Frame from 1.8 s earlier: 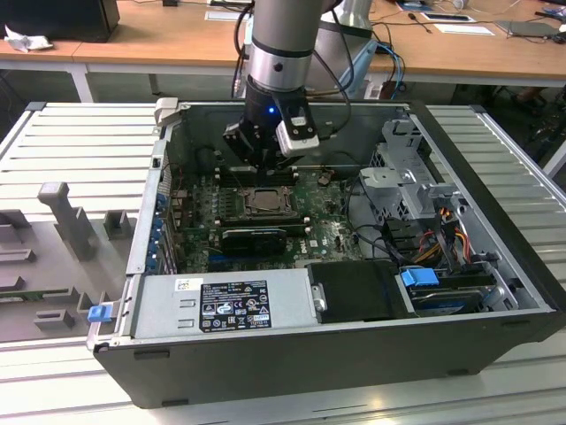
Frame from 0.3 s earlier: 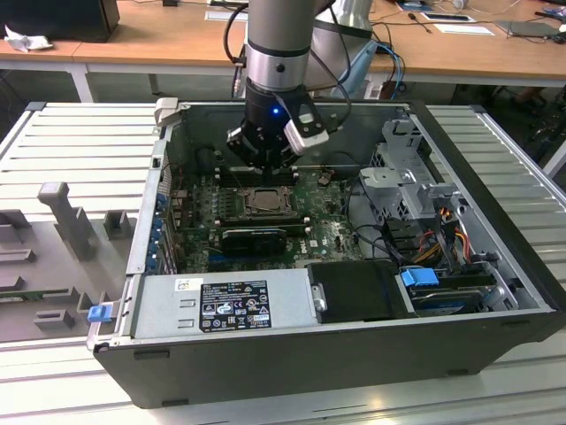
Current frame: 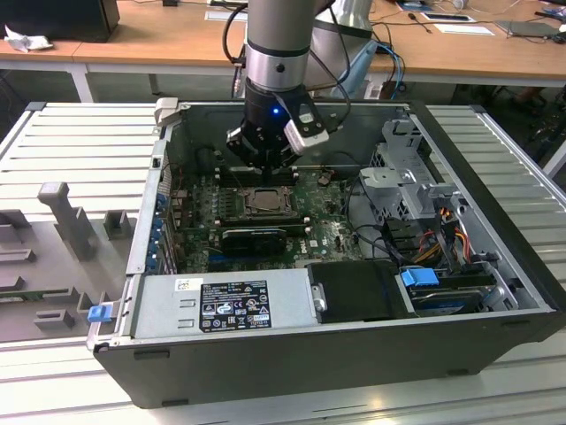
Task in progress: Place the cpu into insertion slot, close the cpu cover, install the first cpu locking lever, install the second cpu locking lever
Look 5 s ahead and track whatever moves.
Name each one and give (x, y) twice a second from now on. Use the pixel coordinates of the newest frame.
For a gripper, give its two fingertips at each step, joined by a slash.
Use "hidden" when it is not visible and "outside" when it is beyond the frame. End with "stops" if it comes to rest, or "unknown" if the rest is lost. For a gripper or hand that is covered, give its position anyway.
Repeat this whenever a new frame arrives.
gripper: (264, 186)/(263, 186) (252, 185)/(252, 185) (250, 184)/(249, 184) (248, 184)/(248, 184) (247, 183)/(246, 183) (244, 183)/(243, 183) (233, 183)/(233, 183) (226, 182)/(226, 182) (222, 178)/(221, 178) (219, 174)/(218, 174) (219, 170)/(219, 170)

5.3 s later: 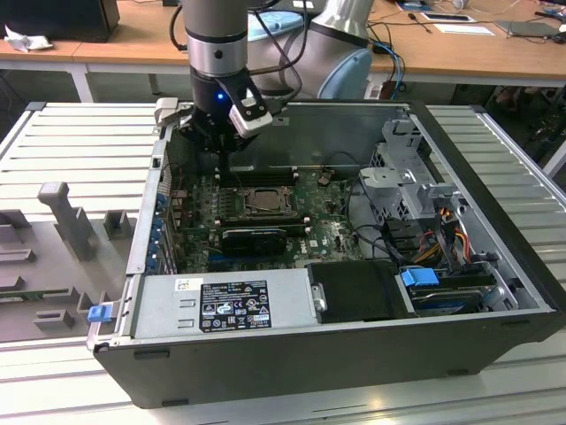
first metal CPU locking lever: (238, 178) (239, 178) (240, 178) (241, 177) (241, 177) (241, 177) (248, 178) (255, 178) (258, 179) (260, 180) (262, 181)
gripper: (224, 170)/(223, 170) (238, 169)/(237, 169) (247, 169)/(247, 169) (242, 170)/(241, 170) (229, 172)/(229, 172) (226, 170)/(226, 170) (232, 168)/(231, 168) (252, 168)/(251, 168) (260, 168)/(260, 168) (261, 172)/(260, 172) (263, 174)/(262, 174)

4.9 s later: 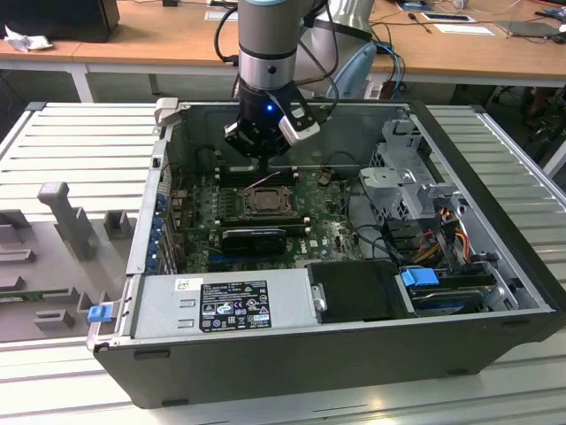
gripper: (263, 173)/(262, 173) (263, 175)/(263, 175) (264, 176)/(264, 176) (268, 177)/(268, 177) (270, 178)/(269, 178) (271, 180)/(270, 180) (272, 181)/(272, 181) stops

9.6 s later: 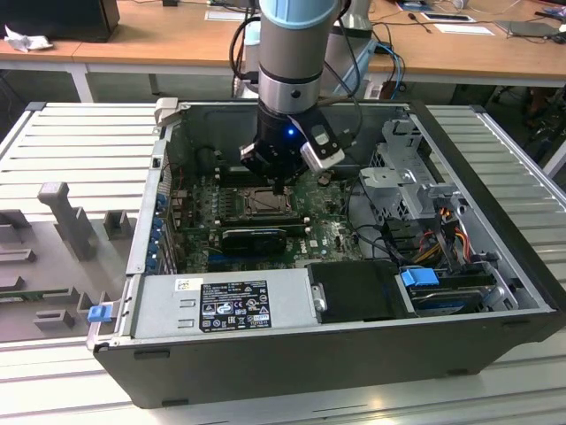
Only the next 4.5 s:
second metal CPU locking lever: (266, 205) (266, 205) (266, 205) (266, 206) (266, 208) (265, 211) (265, 213) stops
gripper: (278, 194)/(277, 194) (277, 200)/(277, 200) (271, 206)/(270, 206) (253, 209)/(253, 209) (252, 213)/(252, 213) (249, 215)/(249, 215) (247, 215)/(246, 215) stops

